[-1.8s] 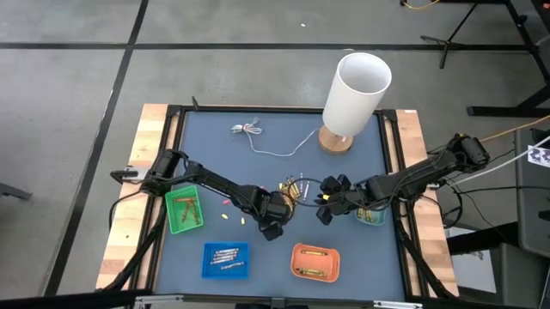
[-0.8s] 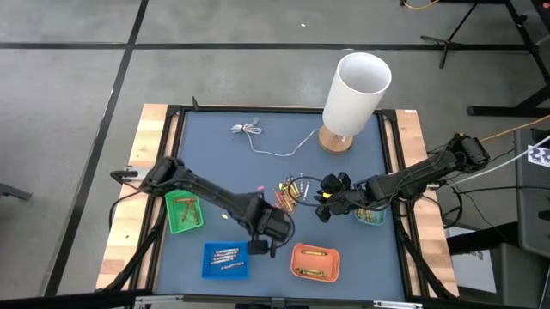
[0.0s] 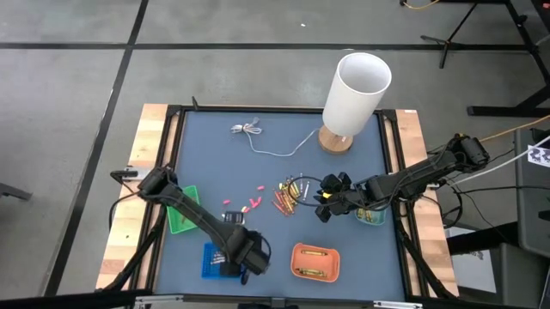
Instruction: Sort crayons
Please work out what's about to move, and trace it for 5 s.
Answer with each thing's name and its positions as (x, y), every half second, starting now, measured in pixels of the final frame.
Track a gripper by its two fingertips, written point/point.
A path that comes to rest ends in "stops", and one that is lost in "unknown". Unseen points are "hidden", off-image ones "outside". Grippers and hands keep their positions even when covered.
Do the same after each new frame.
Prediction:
robot's left gripper: (232, 242)/(232, 243) (231, 249)/(230, 250) (240, 242)/(239, 248) (276, 219)/(274, 224) (278, 204)/(277, 209) (276, 204)/(275, 209) (272, 206)/(272, 208) (269, 211)/(269, 211) (252, 224)/(252, 224) (210, 216)/(210, 216) (184, 213)/(184, 213)

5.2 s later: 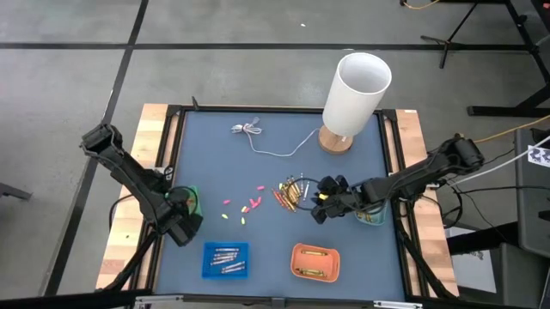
robot's left gripper: (177, 215)/(178, 216) (183, 208)/(187, 210) (195, 208)/(198, 210) (201, 208)/(205, 210) (204, 207)/(208, 209) stops
robot's right gripper: (311, 198)/(315, 195) (306, 181)/(310, 177) (306, 176)/(310, 174) (306, 186)/(310, 185) (306, 183)/(311, 181) (305, 186)/(310, 184) (308, 185)/(309, 185) (307, 187)/(308, 187) (286, 197)/(286, 197) (266, 211)/(267, 211) (231, 244)/(231, 243)

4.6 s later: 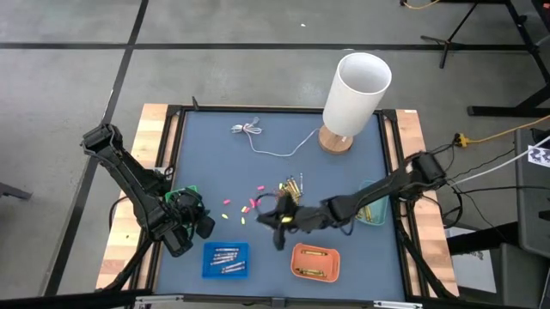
robot's left gripper: (206, 208)/(209, 211) (207, 209)/(210, 211) (207, 209)/(210, 212) (207, 209)/(210, 212) (233, 207)/(235, 211) (261, 201)/(261, 206) (279, 193)/(278, 198) (278, 192)/(277, 196) (277, 193)/(275, 197) (275, 196)/(273, 199) (273, 197)/(273, 198)
robot's right gripper: (258, 218)/(258, 217) (228, 247)/(229, 246) (228, 247)/(228, 247) (229, 251)/(229, 243) (253, 235)/(253, 226) (295, 205)/(297, 196) (311, 200)/(314, 191) (308, 195)/(311, 187) (304, 196)/(307, 188) (301, 197)/(304, 189) (312, 192)/(315, 184)

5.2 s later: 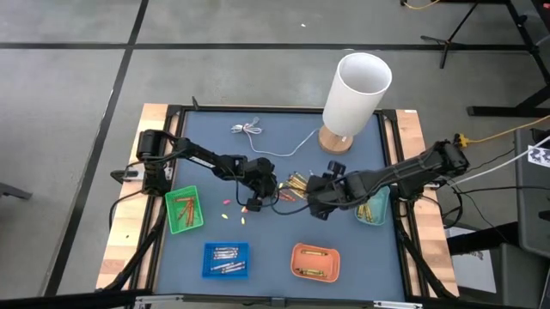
orange crayon: (281, 197) (262, 194) hidden hidden (187, 210) (187, 210) (188, 210) (189, 210) (189, 210) hidden hidden
robot's left gripper: (273, 198)/(273, 198) (262, 203)/(262, 203) (219, 212)/(219, 212) (192, 221)/(192, 221) (183, 214)/(183, 215) (178, 210)/(179, 211) (178, 208)/(182, 212) (179, 208)/(183, 211) (179, 208)/(183, 211) (182, 207)/(185, 210) (205, 195)/(208, 199)
robot's right gripper: (315, 191)/(318, 183) (311, 191)/(314, 184) (301, 178)/(306, 172) (300, 181)/(304, 175) (297, 180)/(302, 174) (298, 179)/(302, 173) (297, 175)/(302, 170) (297, 178)/(302, 172) (297, 179)/(301, 173) (297, 177)/(299, 175) (296, 182)/(297, 181)

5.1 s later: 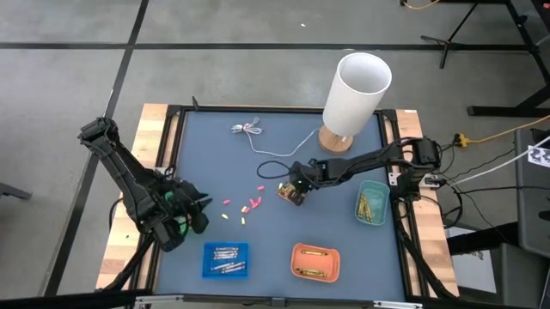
robot's left gripper: (210, 195)/(212, 199) (218, 196)/(220, 201) (220, 190)/(222, 195) stops
robot's right gripper: (295, 183)/(295, 183) (287, 186)/(287, 185) (288, 176)/(289, 174) (292, 158)/(294, 151) (294, 161)/(296, 155) (293, 160)/(295, 154) (288, 160)/(290, 153) (284, 158)/(285, 151) (287, 163)/(287, 157) (287, 163)/(287, 162) (285, 169)/(285, 168)

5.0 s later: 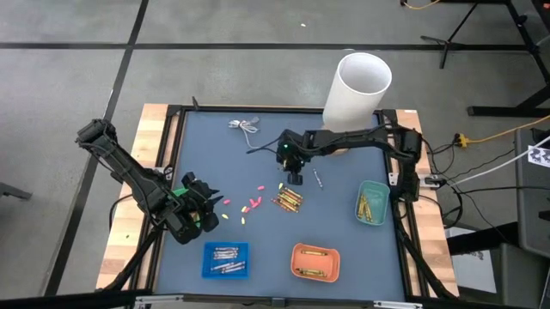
yellow-green crayon: (285, 164) hidden hidden (308, 266) stops
robot's left gripper: (221, 192)/(223, 197) (222, 190)/(225, 194) (224, 190)/(226, 194) (247, 202)/(249, 207) (279, 215)/(279, 220) (285, 204)/(285, 208) (277, 198)/(277, 203) (276, 198)/(276, 203) (274, 201)/(274, 205) (273, 203)/(273, 204) (271, 209)/(271, 209)
robot's right gripper: (285, 169)/(285, 168) (283, 204)/(283, 204) (301, 255)/(300, 254) (312, 267)/(312, 266) (313, 267)/(313, 264) (314, 270)/(312, 260) (314, 270)/(312, 260) (314, 270)/(312, 260) (314, 270)/(312, 260) (314, 270)/(312, 261) (314, 260)/(312, 251)

